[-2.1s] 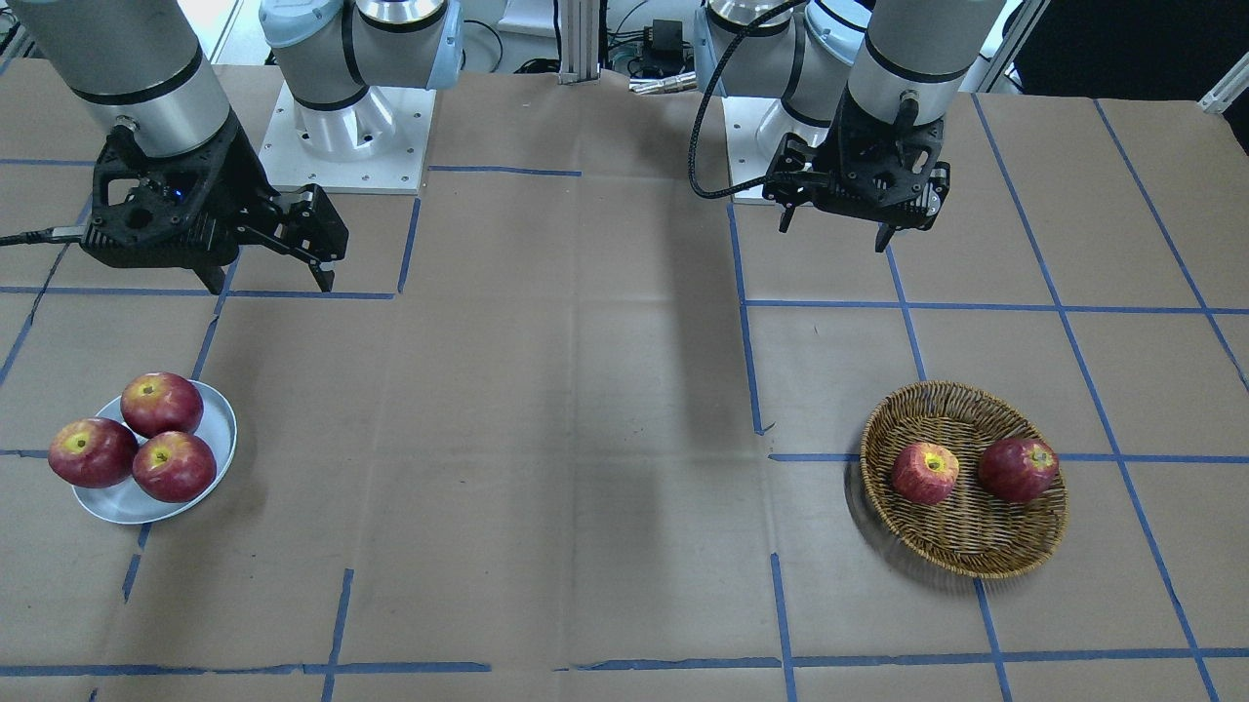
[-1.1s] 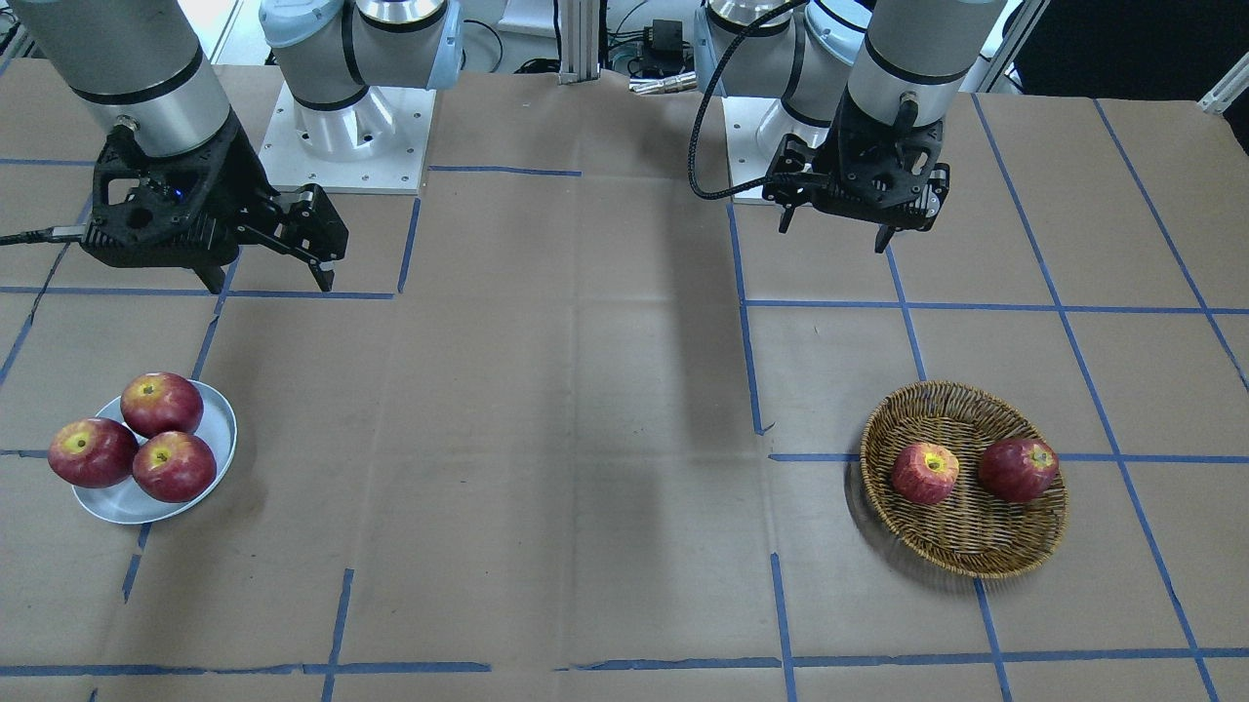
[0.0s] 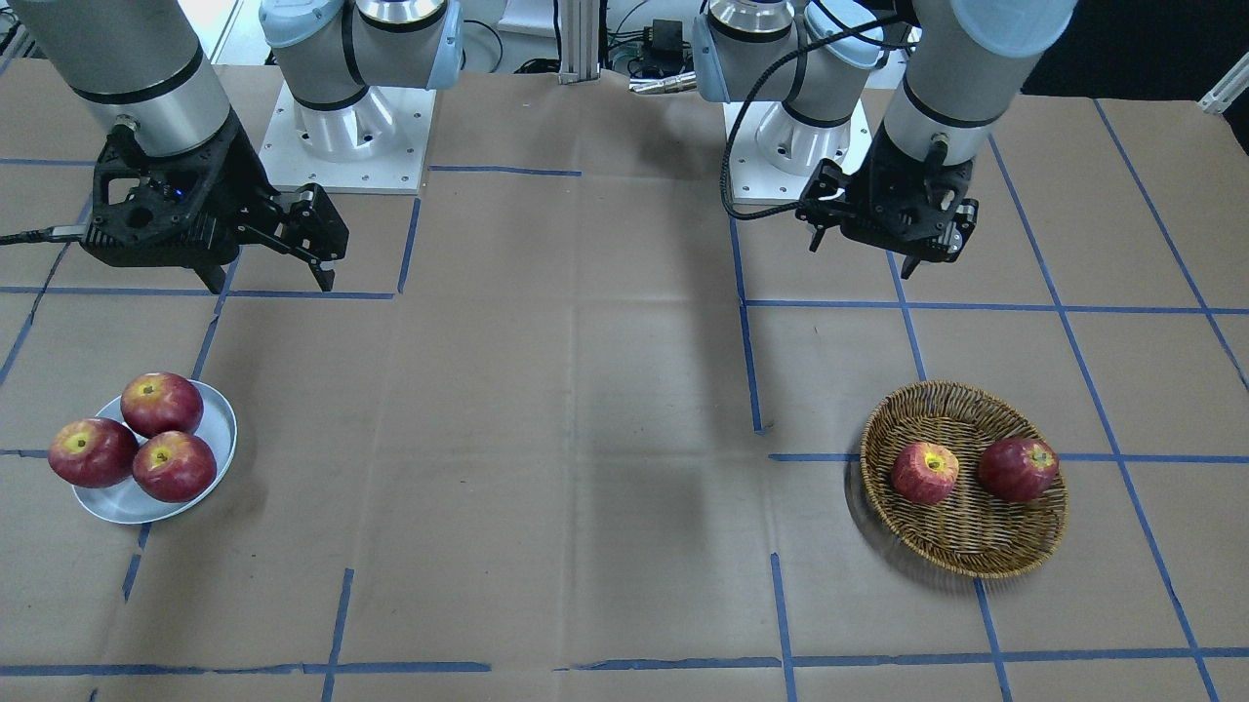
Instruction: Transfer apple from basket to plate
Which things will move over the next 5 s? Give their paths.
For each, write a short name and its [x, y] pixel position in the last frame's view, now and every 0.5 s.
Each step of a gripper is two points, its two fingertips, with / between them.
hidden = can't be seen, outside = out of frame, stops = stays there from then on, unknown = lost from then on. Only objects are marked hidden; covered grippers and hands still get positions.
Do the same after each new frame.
red-yellow apple: [925, 472] [925, 472] [925, 472] [925, 472] [927, 470] [929, 468] [909, 465] [761, 460] [635, 457] [600, 463] [565, 468]
robot's left gripper: [902, 276]/[820, 251] [957, 382]/[881, 359] [972, 470]/[897, 442] [966, 498]/[895, 463] [950, 492]/[883, 457] [936, 479]/[887, 454] [945, 467]/[904, 449] [834, 445]/[790, 435] [629, 455]/[586, 449] [570, 462]/[530, 456] [577, 464]/[537, 457]

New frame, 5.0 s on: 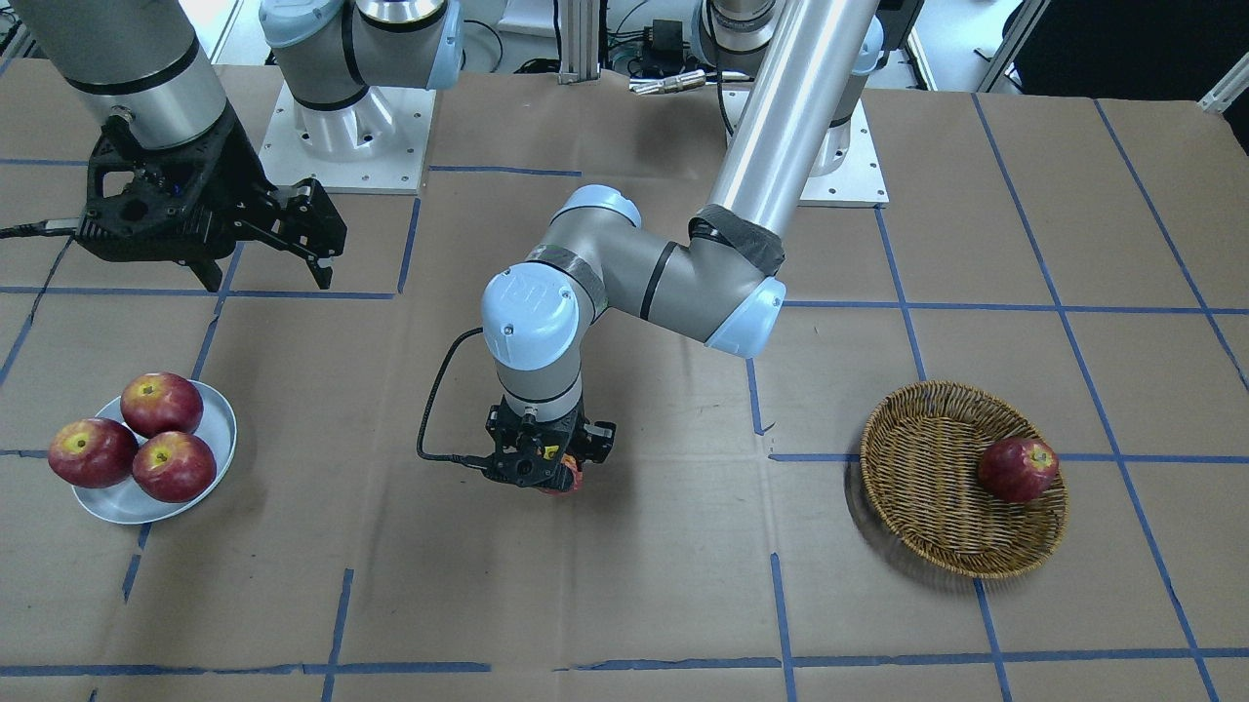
robot's left gripper: [577, 464]/[537, 457] [596, 455]/[526, 444] [715, 339]/[625, 328] [834, 194]/[735, 185] [839, 204]/[742, 195] [837, 208]/[739, 199] [835, 210]/[738, 201] [842, 218]/[745, 204] [885, 232]/[789, 215] [893, 233]/[796, 216] [902, 237]/[804, 221]
robot's right gripper: [324, 281]/[223, 284] [324, 281]/[223, 284] [324, 281]/[224, 283] [332, 291]/[232, 294] [447, 340]/[352, 342] [559, 409]/[474, 407] [594, 465]/[516, 461] [598, 486]/[524, 482] [606, 483]/[536, 479] [591, 481]/[545, 477] [537, 467]/[492, 462]

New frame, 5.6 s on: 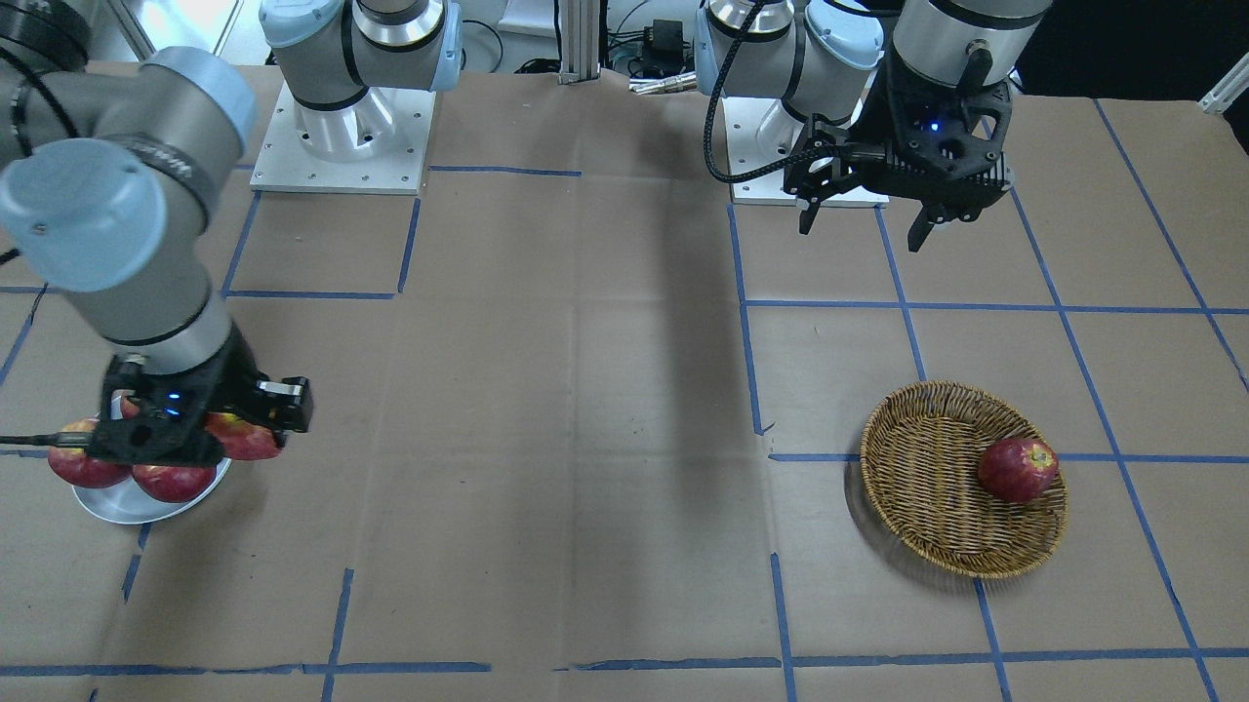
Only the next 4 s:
red-yellow apple: [242, 431] [199, 425] [157, 418] [114, 412] stops
robot's right gripper: [294, 437]/[241, 435] [157, 415]/[103, 416] [137, 414]/[87, 415] [152, 419]/[104, 420] [150, 428]/[101, 429] [151, 430]/[77, 431] [125, 431]/[31, 431] [199, 356]/[102, 349] [323, 299]/[226, 290]

